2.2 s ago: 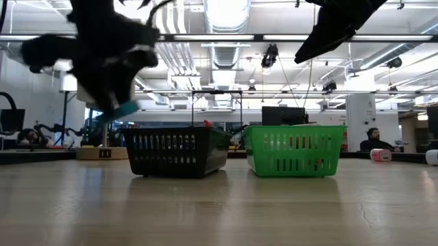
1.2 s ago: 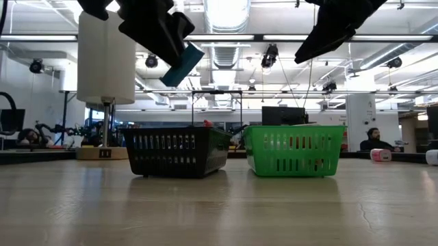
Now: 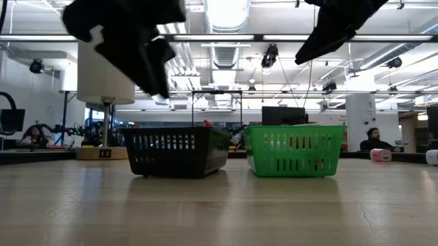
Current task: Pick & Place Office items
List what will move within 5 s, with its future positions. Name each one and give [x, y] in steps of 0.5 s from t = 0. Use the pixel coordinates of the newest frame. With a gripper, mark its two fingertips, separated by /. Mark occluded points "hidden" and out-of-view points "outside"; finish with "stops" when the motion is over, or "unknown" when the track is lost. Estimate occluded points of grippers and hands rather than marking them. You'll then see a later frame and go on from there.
white sticky note pad: hidden hidden hidden hidden hidden hidden hidden hidden hidden [77, 105] [106, 84]
robot's left gripper: [169, 97]/[155, 94] [41, 100]/[17, 70] outside outside outside outside outside outside outside [15, 140]/[5, 143] [135, 72]/[132, 75]
robot's right gripper: [297, 59]/[296, 63] [297, 59]/[297, 64] [298, 60]/[297, 64] [297, 59]/[295, 63] [297, 59]/[295, 62] [296, 58]/[295, 62] [296, 58]/[294, 61] [295, 57]/[294, 61] [294, 56]/[293, 60] [286, 46]/[286, 52] [286, 52]/[290, 58]

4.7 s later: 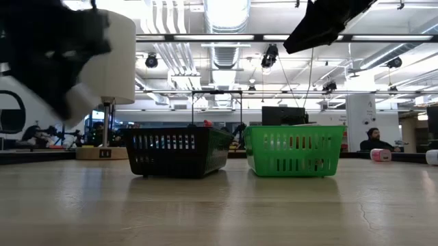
white sticky note pad: [77, 105] [124, 71] [172, 36] [182, 68] [196, 96] [194, 109] [193, 120] [190, 128] [189, 133] stops
robot's left gripper: [76, 116]/[71, 118] [144, 62]/[142, 65] [175, 46]/[174, 48] [184, 77]/[185, 78] [198, 102]/[199, 103] [194, 117]/[195, 118] [193, 129]/[194, 130] [192, 130]/[196, 131] [195, 125]/[198, 129] stops
robot's right gripper: [285, 47]/[287, 52] [294, 62]/[300, 69] [307, 75]/[315, 80] [307, 75]/[314, 79] [307, 75]/[314, 79] [306, 74]/[313, 78] [305, 73]/[312, 78] [305, 73]/[312, 78] [333, 76]/[336, 77] [416, 84]/[414, 87] outside

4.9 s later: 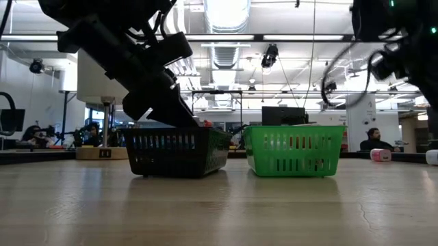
robot's left gripper: [197, 124]/[199, 129] [196, 126]/[198, 130] [196, 126]/[198, 130] [196, 126]/[198, 130] [195, 128]/[196, 132] [194, 128]/[196, 132] [193, 129]/[195, 133] [189, 133]/[191, 137] [186, 137]/[188, 140] [184, 139]/[187, 141] [182, 141]/[184, 143]
robot's right gripper: outside outside/[433, 126] outside/[424, 142] outside outside [416, 147]/[414, 143] [383, 131]/[383, 123] [352, 126]/[358, 118] [336, 129]/[348, 124] [364, 144]/[379, 136] [370, 148]/[386, 139]

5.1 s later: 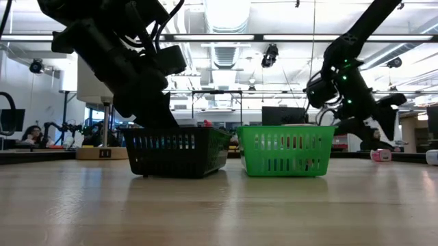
small pink and white sharpener: [381, 155] [381, 155] [382, 155] [382, 155] [380, 155] [383, 155] [371, 142] [336, 120] [301, 89] [293, 74] [285, 77]
robot's right gripper: [376, 150]/[392, 141] [375, 156]/[390, 148] [372, 160]/[387, 151] [373, 162]/[388, 154] [373, 162]/[384, 157] [376, 161]/[384, 157] [368, 148]/[375, 146] [335, 124]/[342, 124] [289, 89]/[294, 93] [284, 60]/[288, 67] [288, 84]/[290, 94]

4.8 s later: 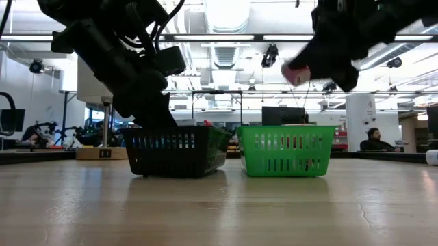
small pink and white sharpener: [296, 72] [270, 84] [268, 104] [284, 126] [287, 127] [293, 129] [294, 130] [294, 130] hidden hidden hidden
green plastic basket: [286, 150] [286, 150] [290, 151] [295, 151] [295, 151] [295, 151] [295, 151] [300, 151] [313, 150] stops
robot's left gripper: [181, 142]/[183, 144] [195, 102]/[194, 102] [171, 66]/[165, 58] [158, 65]/[152, 57] [158, 67]/[151, 59] [158, 67]/[151, 59] [158, 67]/[151, 59] [158, 67]/[152, 58] [158, 67]/[152, 59] [156, 69]/[151, 60] [155, 70]/[151, 60]
robot's right gripper: [290, 69]/[293, 79] [259, 80]/[261, 89] [264, 105]/[267, 110] [274, 121]/[280, 132] [259, 97]/[266, 114] [278, 87]/[281, 100] [370, 120]/[352, 113] outside/[431, 131] [435, 139]/[415, 129] [319, 104]/[333, 98] [339, 112]/[369, 116]

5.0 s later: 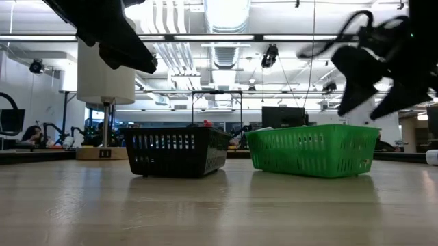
green plastic basket: [313, 150] [303, 143] [292, 140] [283, 150] stops
robot's left gripper: [155, 70]/[151, 60] [158, 69]/[153, 61] [157, 69]/[153, 61] [156, 71]/[153, 62] [156, 71]/[153, 62] [156, 71]/[153, 62] [156, 71]/[153, 62] [157, 70]/[155, 59] [169, 57]/[173, 46] [176, 44]/[179, 26] [169, 55]/[170, 41]
robot's right gripper: [339, 112]/[369, 116] [381, 151]/[423, 145] [378, 155]/[421, 147] [370, 100]/[408, 94] [400, 114]/[437, 103] outside outside outside outside outside outside

